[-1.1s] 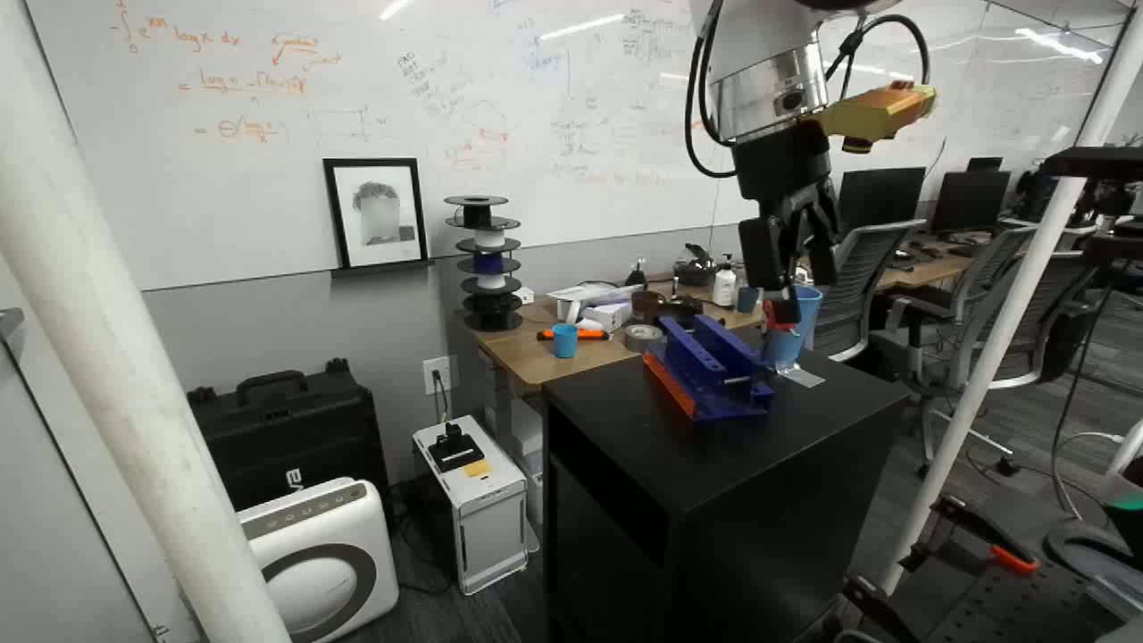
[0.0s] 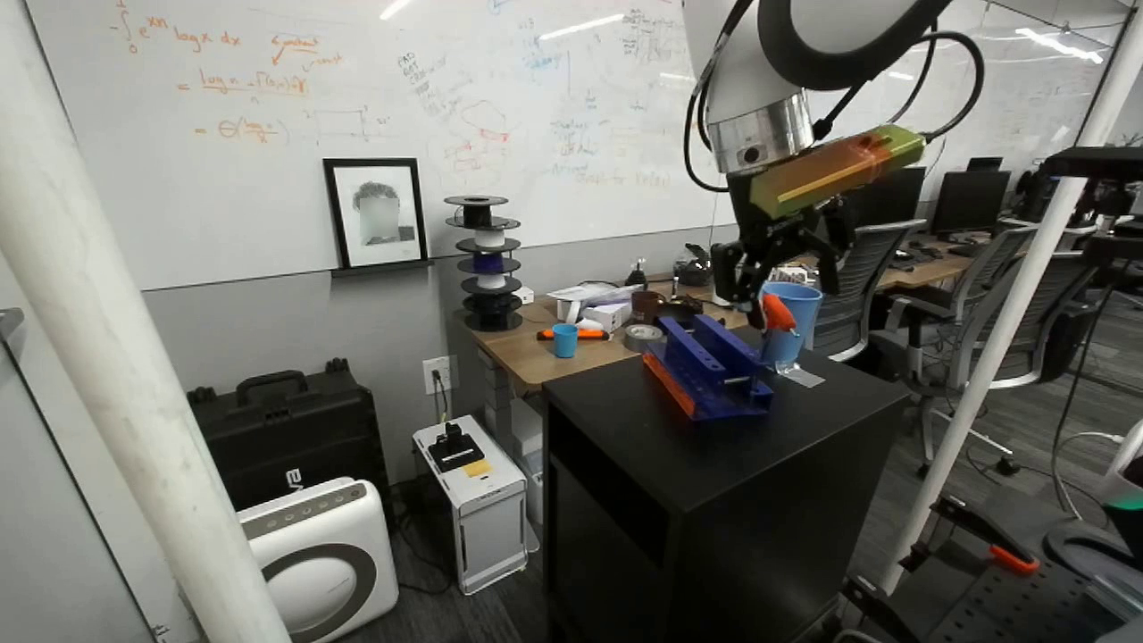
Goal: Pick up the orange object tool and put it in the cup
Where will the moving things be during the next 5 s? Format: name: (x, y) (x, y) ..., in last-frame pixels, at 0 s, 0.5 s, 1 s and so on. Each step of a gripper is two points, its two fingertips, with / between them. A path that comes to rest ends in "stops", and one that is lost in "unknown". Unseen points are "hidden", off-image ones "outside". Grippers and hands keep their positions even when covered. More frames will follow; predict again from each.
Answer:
orange-handled screwdriver: (773, 329) (773, 329) (773, 329) (771, 318) (770, 308) (767, 294) (763, 263) (780, 243) (823, 217) (833, 206) (806, 207)
gripper: (828, 296)/(759, 326) (808, 302)/(737, 321) (805, 316)/(749, 325) (788, 328)/(771, 330) (784, 320)/(768, 322) (772, 293)/(757, 295) (770, 256)/(754, 257) (795, 219)/(778, 220) (840, 206)/(824, 207) (853, 192)/(837, 194) (812, 189)/(798, 190)

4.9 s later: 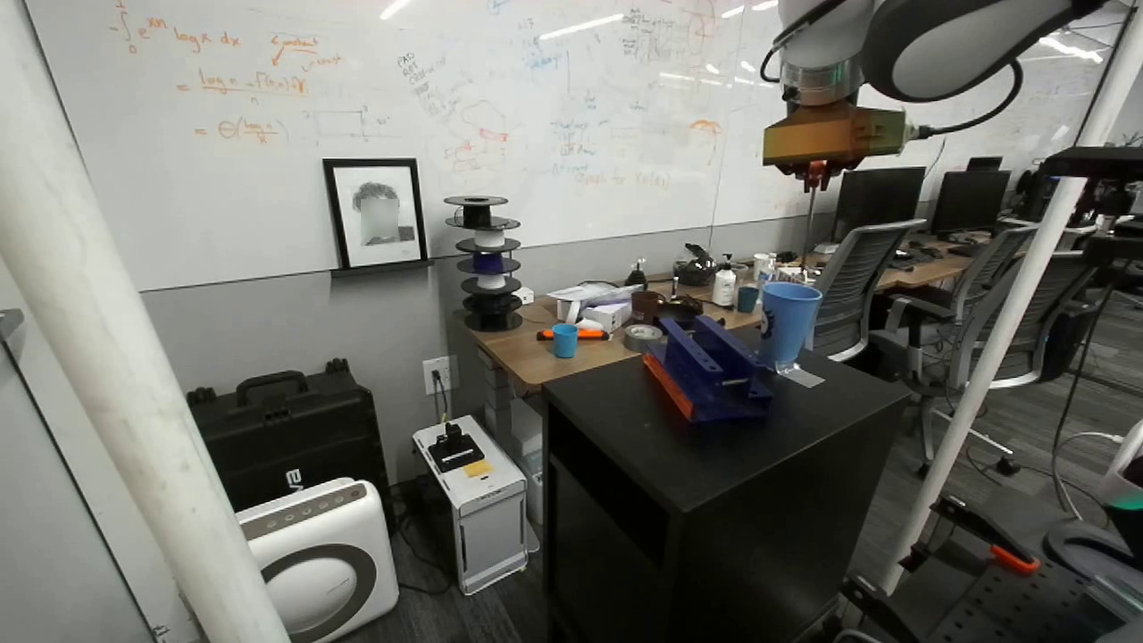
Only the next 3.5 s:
orange-handled screwdriver: (811, 204) (792, 215) (774, 226) (776, 215) (792, 218) (797, 246) (809, 284) (807, 302)
gripper: (825, 189)/(810, 190) (782, 206)/(769, 207) (774, 225)/(761, 226) (789, 197)/(775, 198) (808, 200)/(794, 203) (812, 216)/(798, 218) (827, 215)/(781, 224) (812, 189)/(748, 200)

